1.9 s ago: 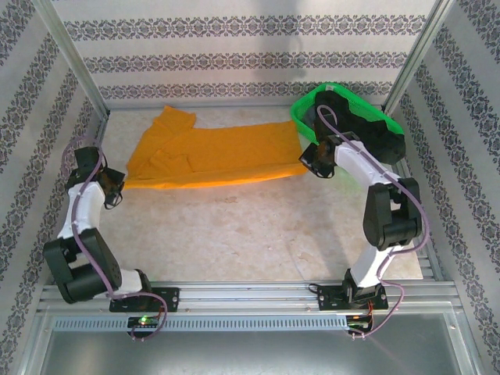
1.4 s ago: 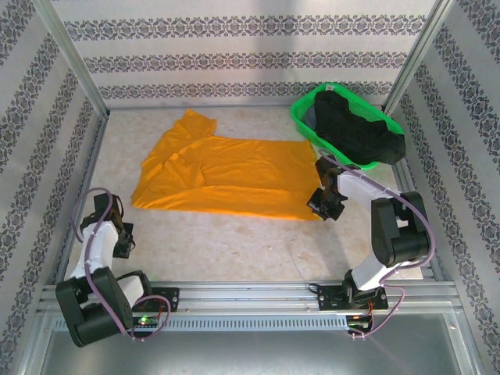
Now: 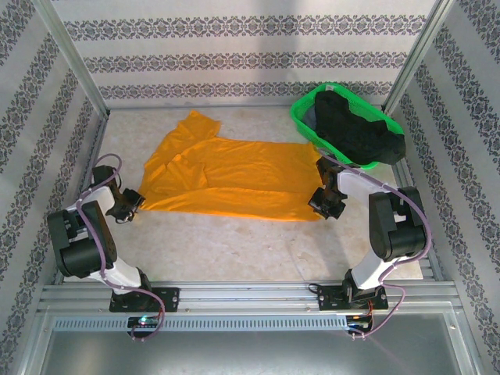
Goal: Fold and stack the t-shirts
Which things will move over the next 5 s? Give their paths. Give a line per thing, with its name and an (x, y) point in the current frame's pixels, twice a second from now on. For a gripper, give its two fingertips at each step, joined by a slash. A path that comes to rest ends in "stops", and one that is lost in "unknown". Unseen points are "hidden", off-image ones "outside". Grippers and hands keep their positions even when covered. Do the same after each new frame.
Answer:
orange t-shirt: (224, 176) (223, 175) (212, 186) (213, 194) (214, 202) stops
robot's left gripper: (136, 212)/(142, 203) (135, 203)/(135, 202) (120, 234)/(120, 233) (114, 251)/(118, 240) (174, 191)/(177, 188) (187, 192)/(190, 190) (180, 199)/(184, 197) (175, 205)/(182, 202) (177, 199)/(178, 199) (183, 195)/(185, 195) (182, 186)/(193, 182)
robot's right gripper: (320, 215)/(321, 215) (320, 213)/(321, 213) (315, 207)/(315, 208) (312, 214)/(320, 218) (276, 183)/(279, 184) (274, 185)/(276, 185) (274, 185)/(276, 186) (274, 186)/(276, 186) (274, 186)/(276, 186) (273, 187)/(275, 188) (275, 192)/(277, 192)

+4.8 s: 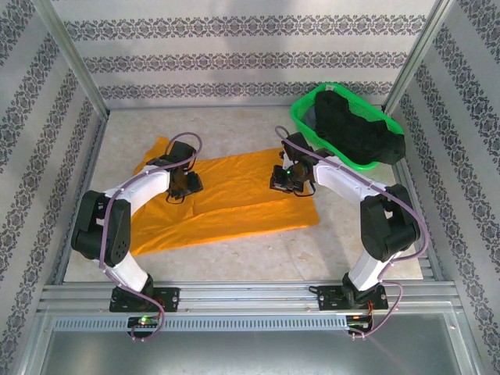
orange t-shirt: (214, 202) (214, 204) (213, 207) (212, 210) (212, 212) stops
robot's left gripper: (186, 192)/(197, 188) (168, 197)/(173, 194) (162, 214)/(166, 210) (160, 220)/(165, 216) (154, 212)/(164, 205) (153, 146)/(162, 140) (157, 148)/(168, 143) (165, 151)/(169, 149) (172, 148)/(172, 148) (169, 154)/(169, 154) (169, 155)/(169, 155)
robot's right gripper: (273, 188)/(274, 188) (284, 196)/(286, 196) (286, 213)/(288, 214) (290, 236)/(292, 237) (289, 221)/(299, 224) (287, 166)/(297, 170) (287, 167)/(297, 171) (287, 167)/(297, 172) (298, 170)/(307, 175) stops

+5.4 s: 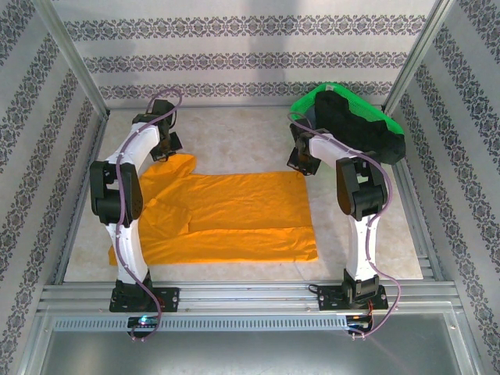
orange t-shirt: (212, 216) (213, 218) (214, 220) (214, 226) (213, 231) stops
robot's left gripper: (168, 154)/(168, 154) (159, 152)/(159, 152) (139, 175)/(139, 175) (127, 205)/(128, 205) (124, 221)/(124, 221) (129, 237)/(129, 236) (131, 240)/(131, 240) (138, 248)/(138, 248) (147, 253)/(147, 253) (157, 251)/(157, 251) (158, 237)/(170, 226)
robot's right gripper: (301, 170)/(302, 170) (297, 165)/(297, 165) (305, 176)/(305, 176) (308, 193)/(309, 193) (308, 206)/(309, 206) (309, 214)/(311, 214) (308, 218)/(314, 220) (304, 209)/(311, 211) stops

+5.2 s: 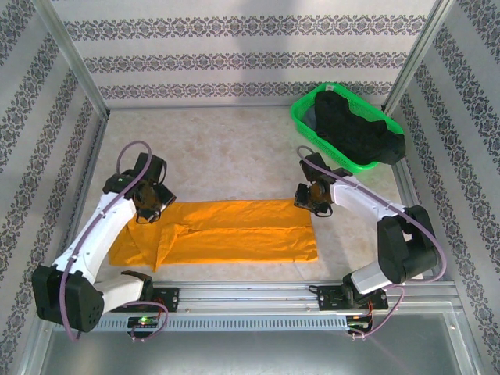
orange t-shirt: (213, 231) (212, 233) (210, 227) (209, 205) (209, 184) stops
robot's left gripper: (158, 213)/(169, 202) (148, 210)/(153, 204) (135, 226)/(138, 221) (141, 183)/(144, 175) (142, 168)/(149, 158) (160, 183)/(169, 175) (165, 183)/(174, 177) (174, 184)/(175, 183) (188, 191)/(191, 190) (171, 198)/(181, 194) (126, 181)/(133, 171)
robot's right gripper: (300, 204)/(306, 207) (293, 211)/(298, 214) (288, 204)/(293, 207) (286, 172)/(291, 176) (274, 148)/(284, 153) (257, 157)/(268, 162) (257, 159)/(268, 164) (257, 163)/(268, 168) (258, 165)/(269, 170) (259, 170)/(270, 175) (265, 168)/(273, 172)

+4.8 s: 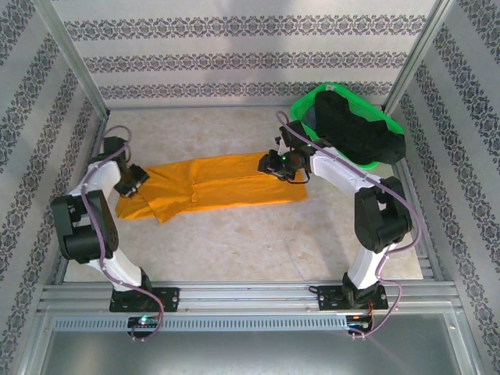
robot's left gripper: (137, 190)/(146, 181) (129, 175)/(134, 168) (126, 174)/(126, 174) (115, 179)/(122, 170) (182, 193)/(191, 184) (189, 194)/(198, 187) (193, 189)/(202, 182) (135, 193)/(142, 184) (137, 200)/(143, 193) (141, 196)/(141, 196) (132, 180)/(132, 180)
robot's right gripper: (261, 170)/(269, 174) (266, 165)/(274, 169) (270, 169)/(277, 173) (267, 169)/(276, 173) (245, 171)/(258, 174) (248, 175)/(260, 178) (247, 174)/(259, 177) (241, 170)/(252, 173) stops

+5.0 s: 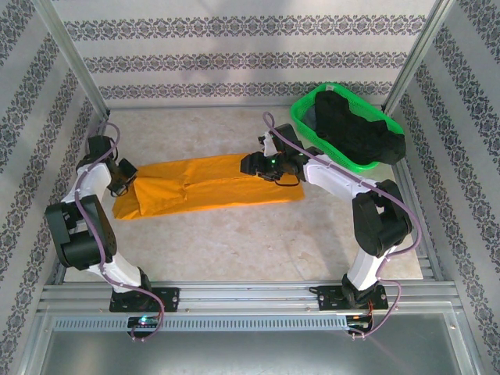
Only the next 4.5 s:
orange t-shirt: (206, 184) (206, 184) (208, 182) (210, 179) (218, 177) (245, 174) stops
robot's left gripper: (132, 180)/(132, 180) (131, 180)/(131, 180) (133, 183)/(137, 178) (168, 214)/(171, 210) (167, 183)/(169, 179) (205, 148)/(207, 144) (223, 140)/(229, 134) (205, 200)/(215, 193) (212, 242)/(222, 235) (225, 238)/(227, 236)
robot's right gripper: (241, 170)/(251, 174) (244, 173)/(254, 177) (270, 161)/(275, 163) (278, 165)/(284, 166) (286, 187)/(292, 187) (279, 225)/(286, 228) (255, 224)/(263, 229) (275, 226)/(288, 231) (278, 235)/(281, 236) (279, 235)/(279, 235)

